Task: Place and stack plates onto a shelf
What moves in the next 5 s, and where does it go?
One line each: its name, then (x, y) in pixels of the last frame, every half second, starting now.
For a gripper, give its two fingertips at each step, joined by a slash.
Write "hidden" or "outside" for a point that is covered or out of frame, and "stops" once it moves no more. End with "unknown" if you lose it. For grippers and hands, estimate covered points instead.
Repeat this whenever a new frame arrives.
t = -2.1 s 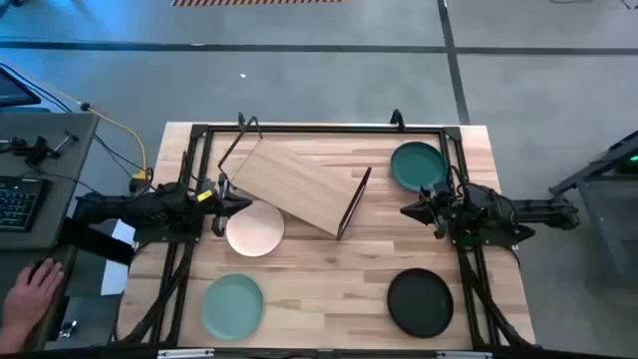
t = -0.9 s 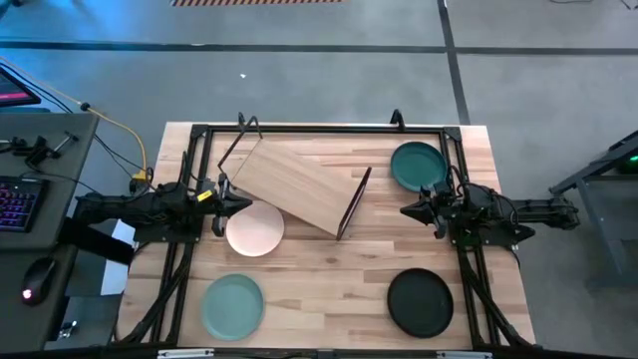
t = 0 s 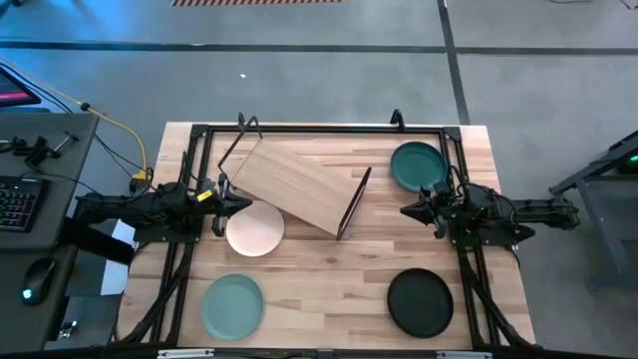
dark teal plate: (419, 167) (419, 167) (419, 167) (419, 167) (419, 167) (419, 167) (419, 167) (419, 167) (414, 162) (389, 137) (362, 124)
robot's right gripper: (401, 211)/(401, 211) (401, 211)/(401, 211) (401, 211)/(401, 211) (401, 209)/(401, 209) (416, 166)/(416, 166) (407, 168)/(411, 171) (420, 185)/(428, 194) (424, 185)/(430, 195) (422, 187)/(424, 190) (419, 156)/(419, 156) (383, 121)/(383, 121)

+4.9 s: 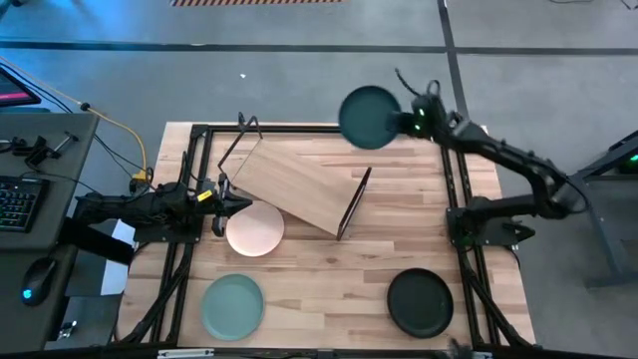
dark teal plate: (370, 118) (329, 150) (327, 188) (328, 189) (329, 191) (329, 191) (329, 191) (329, 191) (326, 196) stops
robot's right gripper: (395, 120)/(395, 120) (347, 134)/(347, 134) (337, 168)/(337, 168) (339, 169)/(339, 169) (339, 171)/(342, 166) (337, 163)/(340, 158) (346, 157)/(346, 157) (344, 164)/(344, 164) (341, 171)/(341, 171) (342, 162)/(342, 162) (364, 150)/(364, 150)

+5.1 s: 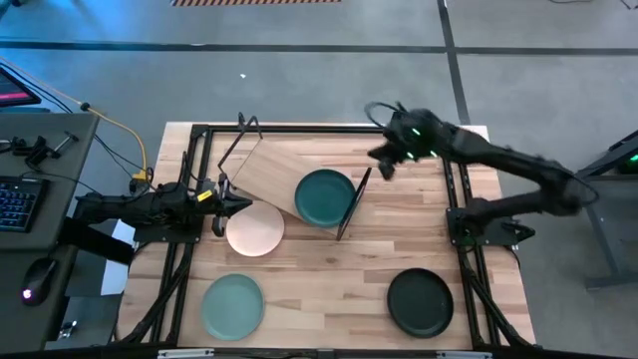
pink plate: (254, 228) (254, 228) (254, 228) (254, 228) (254, 228) (254, 228) (254, 229) (253, 233) (259, 238) (262, 201) (268, 176)
robot's left gripper: (253, 202)/(253, 202) (253, 202)/(253, 202) (232, 176)/(232, 176) (229, 158)/(226, 160) (241, 251)/(244, 255) (230, 253)/(238, 253) (229, 248)/(237, 246) (229, 249)/(232, 248) (233, 243)/(233, 243) (237, 202)/(237, 202) (245, 188)/(245, 188)
robot's right gripper: (369, 155)/(369, 155) (386, 163)/(386, 163) stops

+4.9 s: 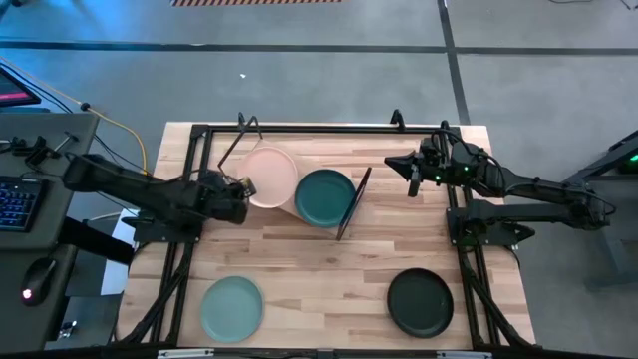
robot's left gripper: (243, 189)/(244, 189) (249, 185)/(249, 185) (249, 183)/(251, 183) (249, 174)/(254, 171) (275, 187)/(275, 189) stops
robot's right gripper: (385, 160)/(385, 160) (385, 161)/(385, 160) (385, 161)/(385, 161) (384, 168)/(384, 168) (390, 208)/(390, 208) (373, 219)/(373, 219) (364, 210)/(364, 210) (358, 209)/(358, 209) (356, 205)/(356, 205) stops

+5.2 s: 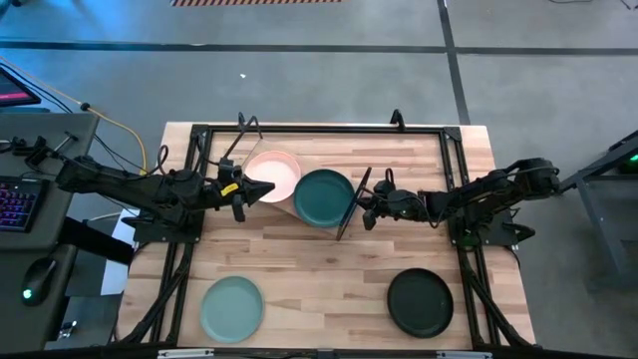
robot's right gripper: (355, 201)/(355, 201) (355, 201)/(355, 201) (355, 203)/(355, 203) (375, 201)/(375, 201) (394, 177)/(394, 177) (401, 168)/(401, 167) (391, 238)/(392, 231) (424, 272)/(429, 265) (429, 275)/(435, 268) (427, 278)/(431, 272) (426, 283)/(426, 283)

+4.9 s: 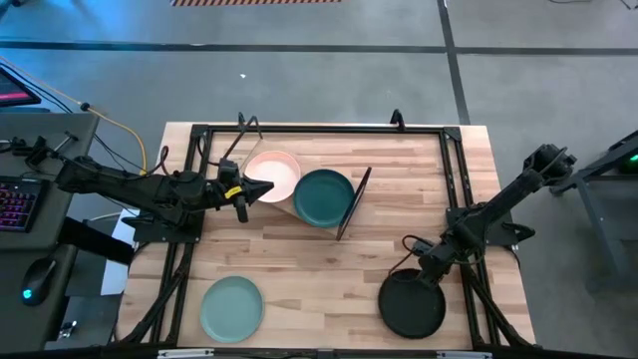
black plate: (412, 303) (394, 292) (378, 233) (366, 216) (352, 202) (340, 191) (332, 194) (324, 197) stops
robot's right gripper: (428, 281)/(428, 281) (415, 272)/(415, 272) (405, 229)/(405, 229) (395, 209)/(395, 209) (374, 202)/(374, 202) (367, 198)/(367, 198) (362, 196)/(365, 197) (356, 198)/(363, 199) (385, 214)/(391, 211) (381, 196)/(382, 191) (380, 196)/(381, 189)

